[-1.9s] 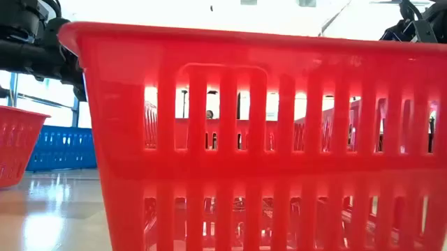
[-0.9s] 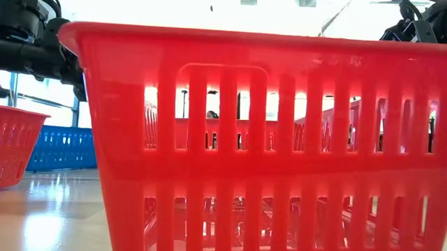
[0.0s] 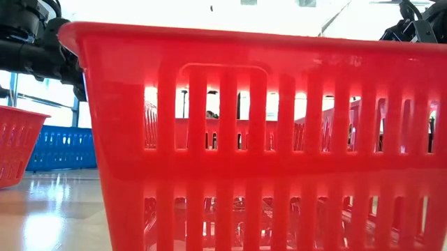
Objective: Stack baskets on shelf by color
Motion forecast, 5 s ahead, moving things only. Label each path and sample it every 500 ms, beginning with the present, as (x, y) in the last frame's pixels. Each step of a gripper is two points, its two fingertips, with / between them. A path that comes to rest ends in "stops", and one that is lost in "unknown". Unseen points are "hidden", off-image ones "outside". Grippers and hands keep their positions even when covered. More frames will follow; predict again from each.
right gripper: (356, 59)/(360, 63) (356, 59)/(360, 63) (356, 59)/(360, 63) (355, 56)/(359, 61) (349, 39)/(352, 47) (335, 36)/(341, 44) (318, 48)/(329, 55) (310, 57)/(325, 62) (308, 65)/(325, 69) (302, 94)/(323, 97) (300, 131)/(320, 134)

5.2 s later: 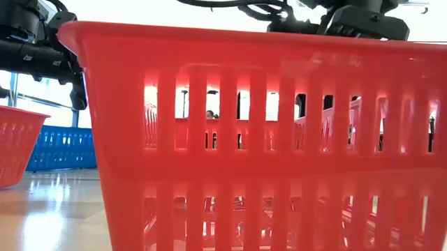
small red plastic basket: (297, 148) (297, 148) (311, 123) (324, 98) (343, 83) (362, 94) (373, 123) (383, 138) stops
right gripper: (302, 139)/(320, 143) (310, 135)/(314, 137) (323, 112)/(327, 114) (336, 89)/(340, 91) (353, 75)/(357, 77) (371, 87)/(376, 89) (383, 115)/(388, 116) (390, 130)/(394, 131) (391, 134)/(396, 135) (389, 134)/(397, 135) (388, 133)/(400, 135)

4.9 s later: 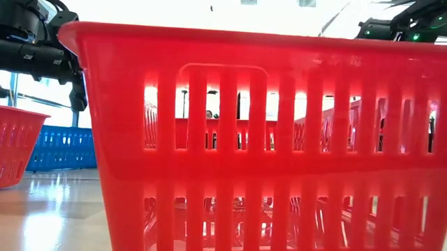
left gripper: (126, 73)/(119, 84) (126, 73)/(119, 84) (126, 74)/(119, 84) (129, 75)/(122, 84) (131, 69)/(124, 76) (126, 58)/(119, 63) (115, 83)/(107, 86) (105, 109)/(97, 111) (79, 119)/(70, 122) (69, 135)/(60, 137) (62, 140)/(55, 142)
right gripper: (388, 134)/(400, 135) (387, 126)/(399, 128) (381, 102)/(392, 104) (355, 64)/(362, 68) (335, 26)/(339, 34) (323, 22)/(327, 31) (314, 29)/(318, 36) (312, 30)/(316, 37) (312, 30)/(316, 37) (314, 32)/(318, 38) (315, 33)/(319, 39)

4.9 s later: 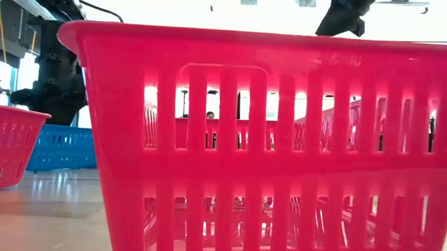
blue plastic basket: (68, 149) (70, 148) (100, 114) (129, 80) (158, 79) (182, 79) (185, 83) (188, 83) (193, 80) (199, 78) (211, 74)
left gripper: (63, 140)/(55, 142) (57, 141)/(53, 142) (88, 106)/(85, 107) (120, 71)/(117, 73) (150, 71)/(146, 73) (175, 73)/(171, 75) (178, 77)/(174, 78) (180, 76)/(176, 78) (183, 74)/(180, 75) (186, 72)/(182, 73) (186, 70)/(180, 73)
right gripper: (315, 33)/(319, 39) (316, 33)/(320, 39) outside outside outside (221, 10)/(219, 17) (186, 28)/(188, 36) (198, 47)/(206, 55) (207, 57)/(216, 62) (217, 64)/(226, 68) (227, 61)/(234, 65)

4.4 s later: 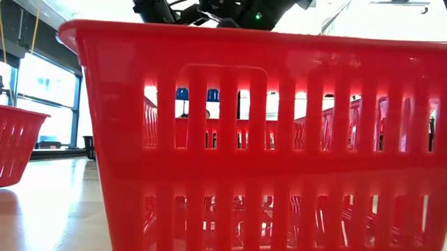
blue plastic basket: (197, 79) (209, 75) (221, 71) (233, 67) (261, 45) (288, 22) (285, 62) (275, 93) (270, 114) (267, 123) (265, 133)
left gripper: (186, 72)/(183, 73) (186, 71)/(180, 73) (186, 69)/(177, 72) (186, 68)/(175, 72) (184, 68)/(173, 72) stops
right gripper: (215, 64)/(225, 68) (225, 62)/(233, 65) (235, 60)/(240, 62) (244, 57)/(248, 59) (266, 38)/(269, 40) (288, 18)/(290, 20) (287, 52)/(290, 54) (281, 85)/(284, 86) (275, 108)/(279, 109) (272, 111)/(281, 113) (270, 115)/(284, 116)

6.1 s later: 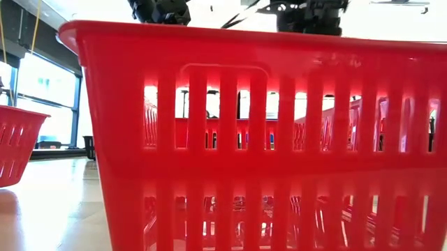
black plastic basket: (408, 148) (408, 148) (408, 148) (408, 148) (408, 148) (408, 148) (387, 137) (360, 123) (334, 109) (319, 106) (309, 106)
right gripper: (288, 82)/(305, 84) (347, 66)/(363, 68) (400, 58)/(416, 59) (423, 59)/(439, 59) (419, 86)/(437, 87) (415, 127)/(432, 128) (394, 125)/(408, 127) (369, 113)/(378, 114) (343, 100)/(348, 102) (328, 97)/(332, 99) (318, 97)/(322, 98)

